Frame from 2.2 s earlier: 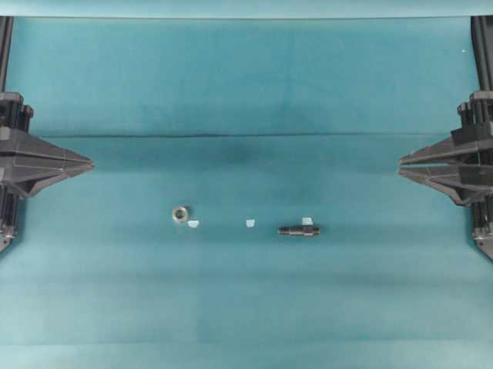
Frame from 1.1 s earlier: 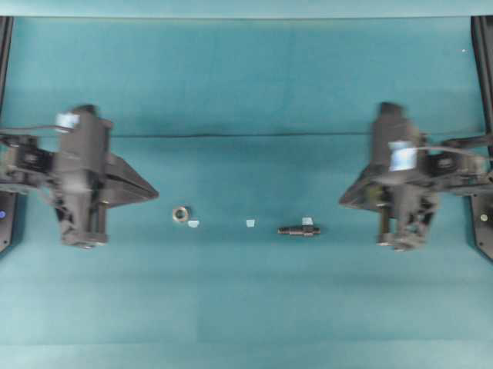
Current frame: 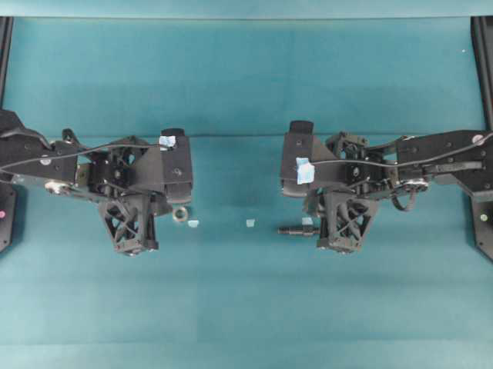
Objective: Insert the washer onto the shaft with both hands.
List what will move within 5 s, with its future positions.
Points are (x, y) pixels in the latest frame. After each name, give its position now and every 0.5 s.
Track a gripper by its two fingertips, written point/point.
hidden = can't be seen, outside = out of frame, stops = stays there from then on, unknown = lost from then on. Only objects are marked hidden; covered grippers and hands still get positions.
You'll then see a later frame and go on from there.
robot's left gripper: (176, 209)/(176, 212) (169, 190)/(167, 235) (182, 190)/(180, 235) (187, 191)/(185, 234) (187, 194)/(185, 236) (188, 193)/(187, 235) (187, 193)/(186, 234) (187, 193)/(186, 235) (187, 193)/(186, 234) (186, 205)/(186, 225) (184, 207)/(184, 223)
robot's right gripper: (306, 210)/(307, 206) (316, 248)/(313, 195) (310, 249)/(307, 197) (304, 251)/(302, 199) (305, 254)/(303, 204) (306, 254)/(304, 205) (306, 255)/(304, 205) (312, 255)/(310, 206) (310, 254)/(308, 207) (310, 241)/(309, 215) (308, 228)/(308, 224)

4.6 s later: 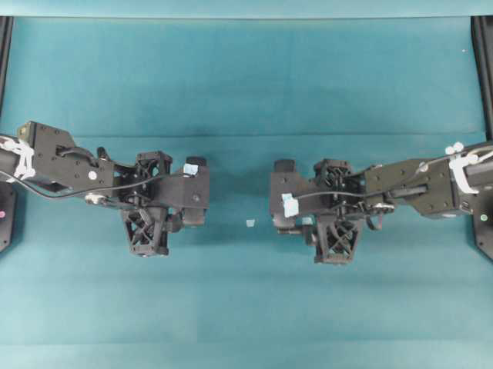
silver metal washer: (180, 214) (178, 214) hidden hidden (198, 217) (212, 216) (218, 215) (224, 216) (231, 218) (242, 223) (249, 226)
dark threaded metal shaft: (297, 231) (294, 228) hidden hidden (287, 231) (290, 232) (284, 232) (282, 234) (279, 235) (278, 235) (275, 235)
robot's left gripper: (185, 207)/(185, 223) (185, 207)/(184, 223) (184, 207)/(184, 223) (188, 201)/(188, 218) (206, 210)/(204, 228) (215, 206)/(215, 224) (219, 204)/(219, 223) (223, 205)/(223, 223) (232, 207)/(233, 225) (245, 214)/(245, 232) (250, 216)/(251, 234)
robot's right gripper: (309, 233)/(309, 218) (309, 228)/(309, 224) (309, 229)/(309, 225) (305, 229)/(305, 225) (295, 234)/(295, 230) (303, 237)/(303, 232) (296, 238)/(296, 234) (291, 240)/(291, 236) (291, 240)/(291, 236) (289, 241)/(289, 236) (286, 240)/(286, 236)

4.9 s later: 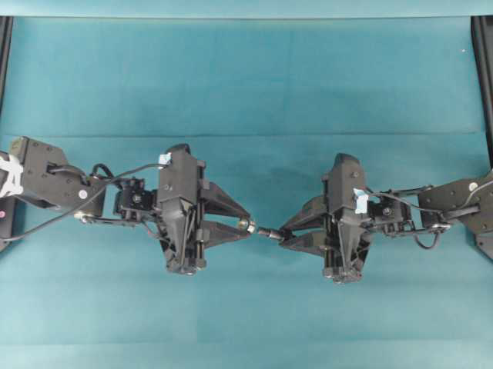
silver metal washer: (248, 225) (251, 227) (254, 228) (259, 229) (263, 231) (266, 232) stops
dark threaded metal shaft: (276, 234) (274, 235) (272, 235) (269, 232) stops
robot's left gripper: (250, 215)/(250, 233) (253, 216)/(253, 235) (256, 218)/(256, 236) (259, 218)/(260, 236) (264, 220)/(264, 238) (265, 222)/(265, 240) (269, 223)/(270, 241) (270, 215)/(271, 250) (265, 209)/(267, 255) (230, 201)/(231, 248) (213, 198)/(212, 246)
robot's right gripper: (287, 240)/(287, 236) (284, 240)/(284, 236) (283, 239)/(283, 235) (282, 237)/(282, 233) (276, 237)/(276, 233) (276, 238)/(276, 234) (273, 238)/(273, 233) (274, 238)/(274, 233) (278, 239)/(278, 235) stops

